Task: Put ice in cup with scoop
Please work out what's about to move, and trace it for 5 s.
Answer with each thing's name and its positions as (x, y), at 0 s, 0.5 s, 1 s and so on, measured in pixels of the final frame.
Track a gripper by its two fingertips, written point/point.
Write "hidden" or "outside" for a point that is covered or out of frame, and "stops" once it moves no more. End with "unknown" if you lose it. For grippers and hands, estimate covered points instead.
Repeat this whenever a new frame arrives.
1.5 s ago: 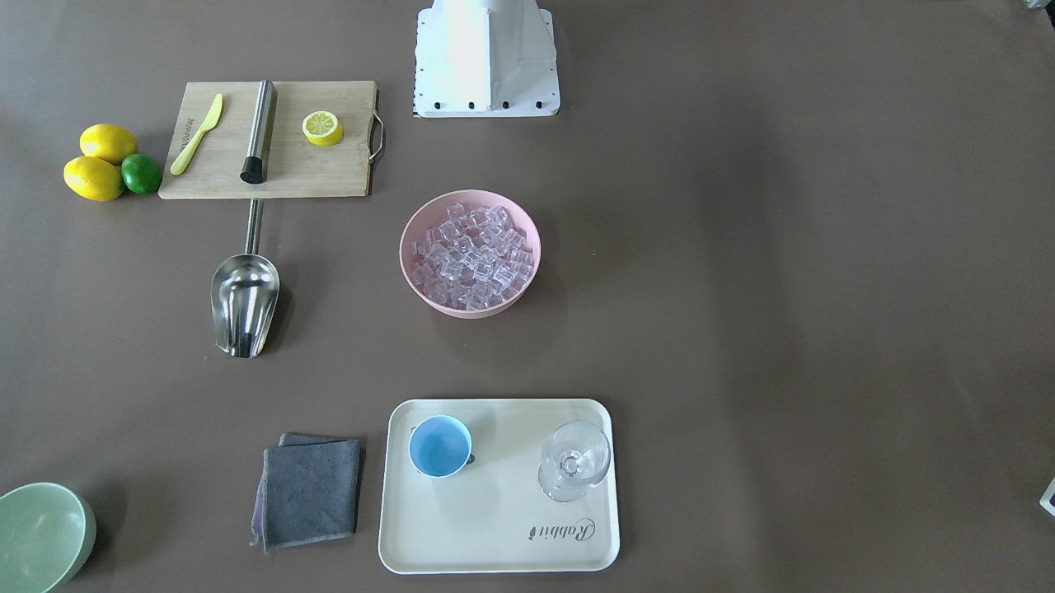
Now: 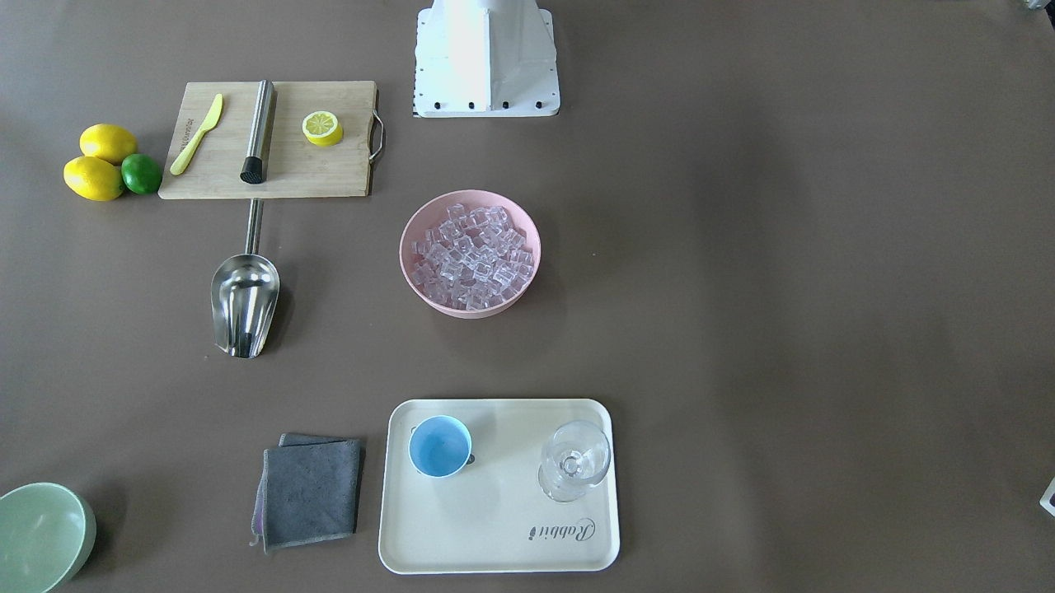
robot's left gripper: outside outside outside outside outside outside/(1007, 190) (978, 229)/(923, 194) (870, 233)/(826, 186) (824, 230)/(786, 178) (762, 231)/(735, 179) (712, 226)/(691, 176)
robot's right gripper: outside outside outside (62, 251)/outside (210, 232)/(146, 232) (275, 222)/(215, 226) (287, 231)/(231, 234) (285, 232)/(232, 234) (283, 228)/(232, 230) (267, 232)/(251, 232) (265, 228)/(252, 229)

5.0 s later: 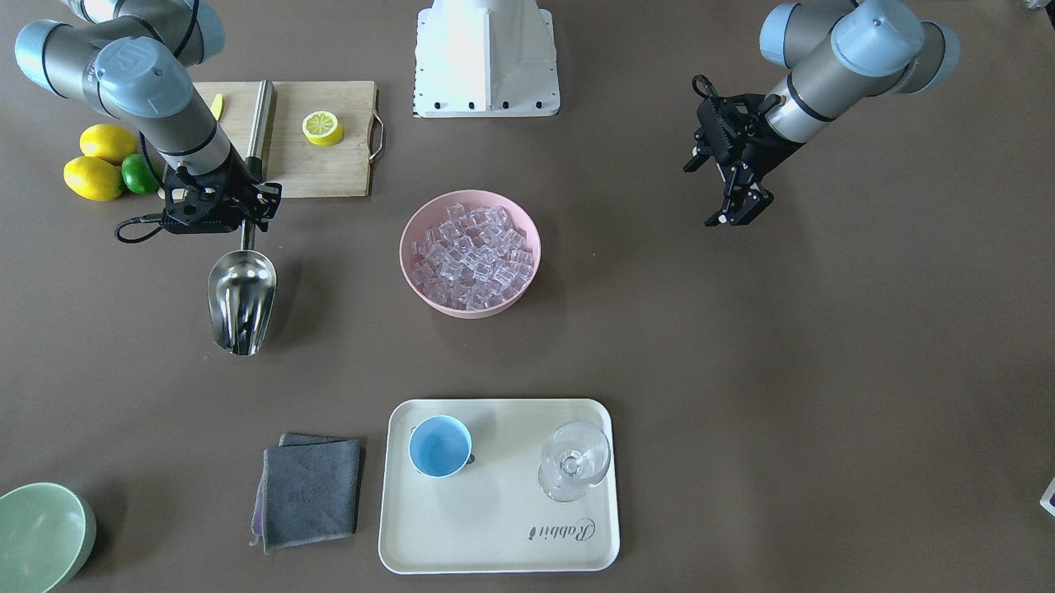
metal scoop: (242, 288) (209, 272) (175, 255) (202, 223) (241, 188) (279, 156) (309, 152) (339, 149) (366, 156) (385, 179) (402, 199)
robot's left gripper: (709, 225)/(689, 175) (657, 222)/(642, 176) (622, 224)/(611, 180) (588, 231)/(578, 190) (573, 244)/(558, 203) (567, 255)/(551, 214) (562, 262)/(547, 220) (560, 273)/(546, 230) (562, 283)/(549, 238) (552, 286)/(541, 240) (553, 285)/(544, 237)
robot's right gripper: (265, 228)/(252, 228) (213, 213)/(198, 214) (176, 197)/(160, 200) (152, 155)/(136, 162) (160, 120)/(145, 127) (214, 93)/(201, 102) (254, 80)/(244, 91) (272, 78)/(264, 90) (284, 99)/(276, 112) (310, 139)/(303, 151) (320, 147)/(313, 159)

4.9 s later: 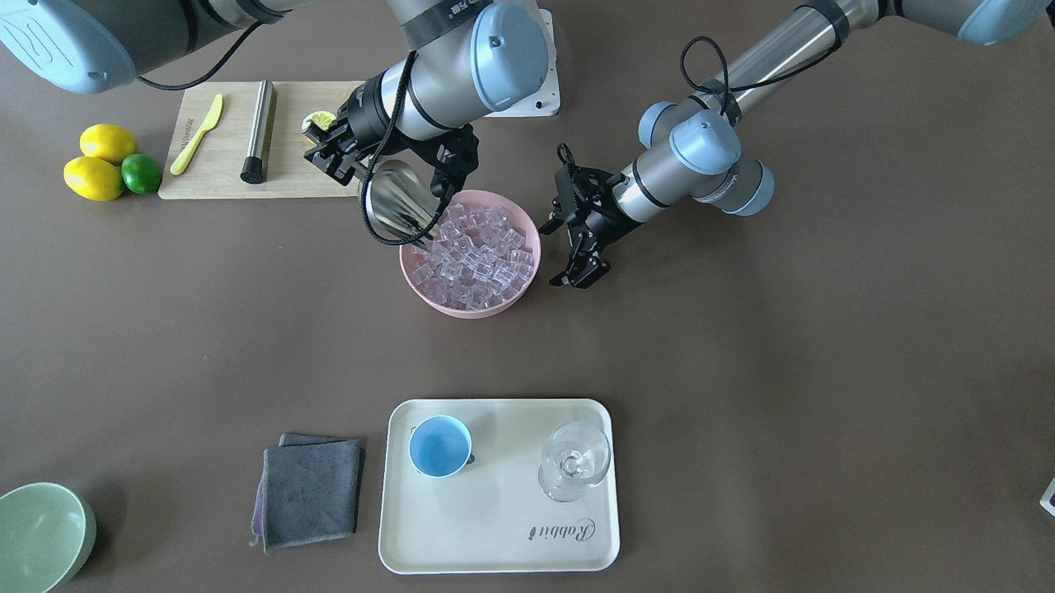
metal scoop: (401, 198) (407, 206) (413, 213) (417, 221) (415, 228) (415, 232) (415, 235) (418, 233) (424, 226) (430, 218) (435, 211)
portion of clear ice cubes: (467, 252) (467, 252) (467, 252) (466, 252) (465, 250) (464, 249) (462, 248) (464, 243) (468, 234) (473, 226) (478, 217)
robot's right gripper: (318, 147)/(312, 159) (323, 148)/(317, 161) (331, 158)/(325, 171) (340, 182)/(335, 194) (338, 200)/(334, 212) (334, 211)/(331, 223) (341, 227)/(339, 238) (345, 229)/(343, 241) (350, 222)/(348, 233) (355, 211)/(354, 223) (360, 207)/(358, 219)

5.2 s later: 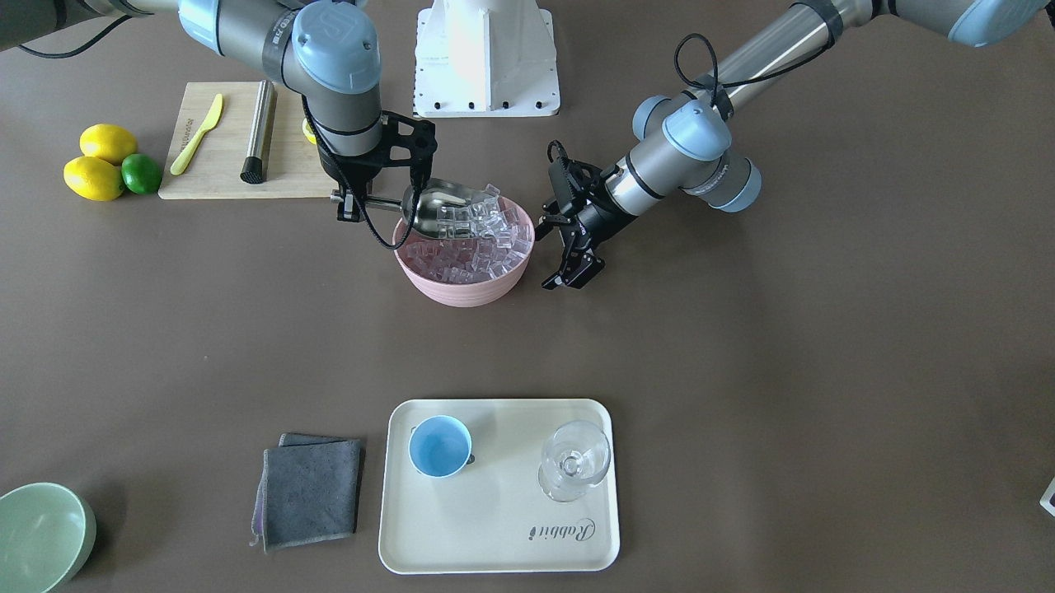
metal scoop: (437, 209) (433, 221) (429, 232) (408, 254) (384, 278) (358, 302) (316, 318) (355, 335) (393, 351) (421, 361) (422, 358)
portion of clear ice cubes: (480, 214) (474, 226) (468, 238) (443, 269) (415, 303) (384, 336) (327, 363) (364, 377) (401, 391) (428, 399) (430, 397)
robot's left gripper: (545, 289)/(533, 244) (546, 289)/(534, 244) (546, 289)/(534, 244) (546, 289)/(534, 244) (548, 289)/(536, 244) (548, 289)/(536, 244) (561, 295)/(547, 250) (586, 314)/(568, 269) (624, 338)/(600, 292) (643, 342)/(617, 297) (654, 345)/(626, 301)
robot's right gripper: (360, 206)/(358, 218) (351, 219)/(349, 231) (343, 235)/(342, 247) (330, 248)/(327, 260) (323, 244)/(315, 256) (319, 243)/(305, 251) (321, 246)/(305, 249) (349, 255)/(334, 257) (408, 280)/(392, 281) (428, 266)/(412, 268) (429, 261)/(413, 263)

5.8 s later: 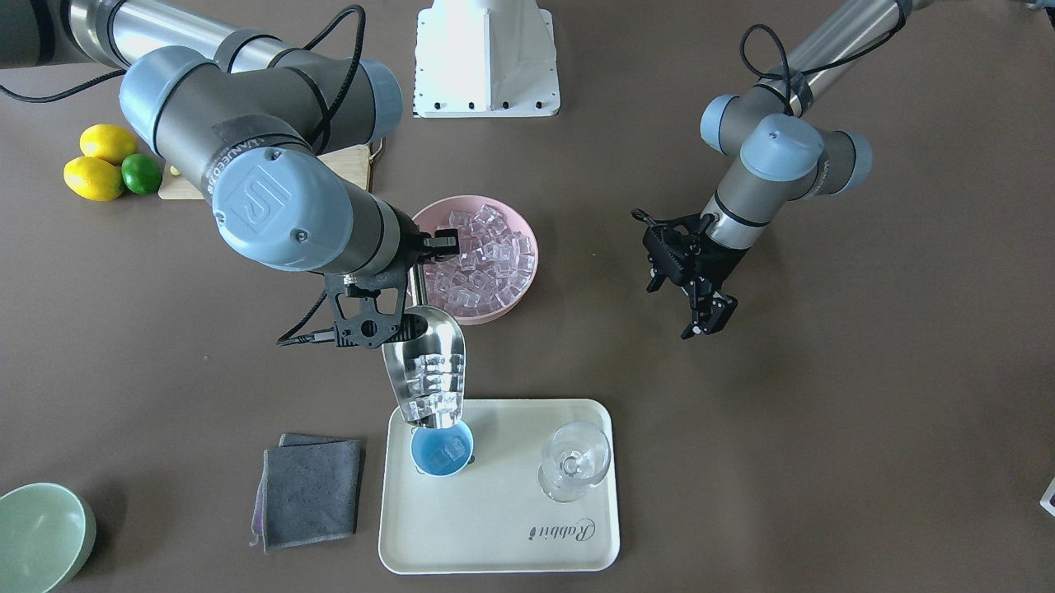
metal scoop: (424, 352) (428, 346) (425, 347) (422, 348) (387, 352) (334, 338) (254, 298) (249, 291) (245, 289) stops
portion of clear ice cubes: (433, 392) (437, 400) (440, 426) (442, 451) stops
robot's left gripper: (684, 336)/(653, 294) (702, 336)/(668, 294) (719, 328)/(682, 288) (747, 323)/(706, 285) (772, 316)/(728, 281) (829, 298)/(778, 266) (906, 282)/(845, 254) (984, 242)/(919, 219) outside/(999, 201) outside outside
robot's right gripper: (431, 256)/(415, 258) (435, 248)/(420, 250) (434, 249)/(418, 250) (430, 253)/(415, 254) (418, 259)/(403, 261) (343, 251)/(327, 254) (273, 216)/(257, 218) (258, 206)/(243, 207) (271, 228)/(257, 229) (268, 233)/(255, 233) (261, 231)/(248, 231)

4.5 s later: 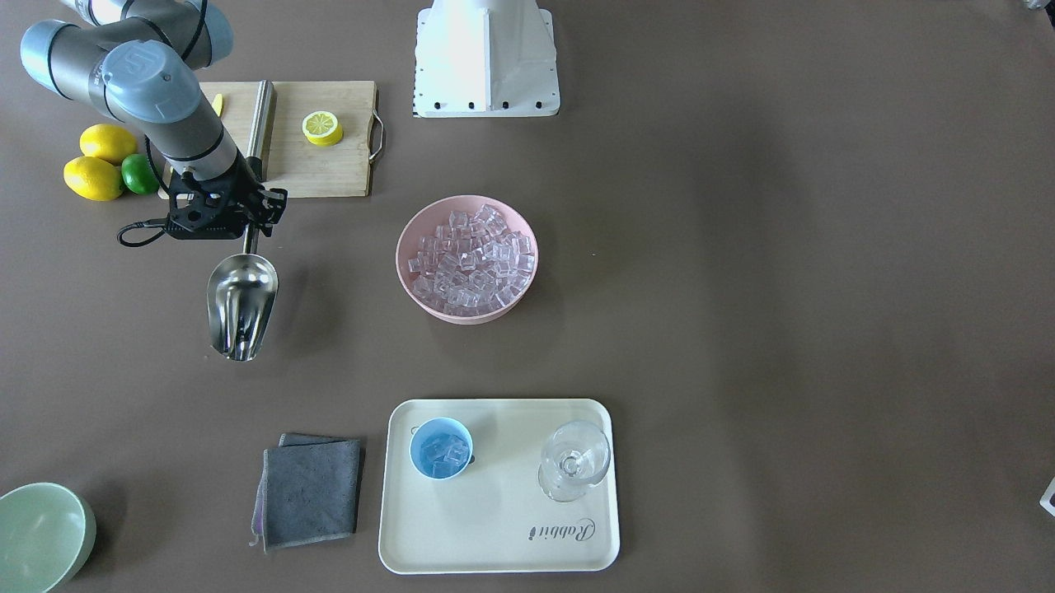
robot's right gripper: (269, 233)/(256, 233) (261, 231)/(248, 231) (261, 229)/(248, 229) (261, 229)/(248, 229) (273, 225)/(241, 225) (288, 211)/(231, 211) (248, 200)/(185, 203) (121, 203)/(46, 213) outside outside outside

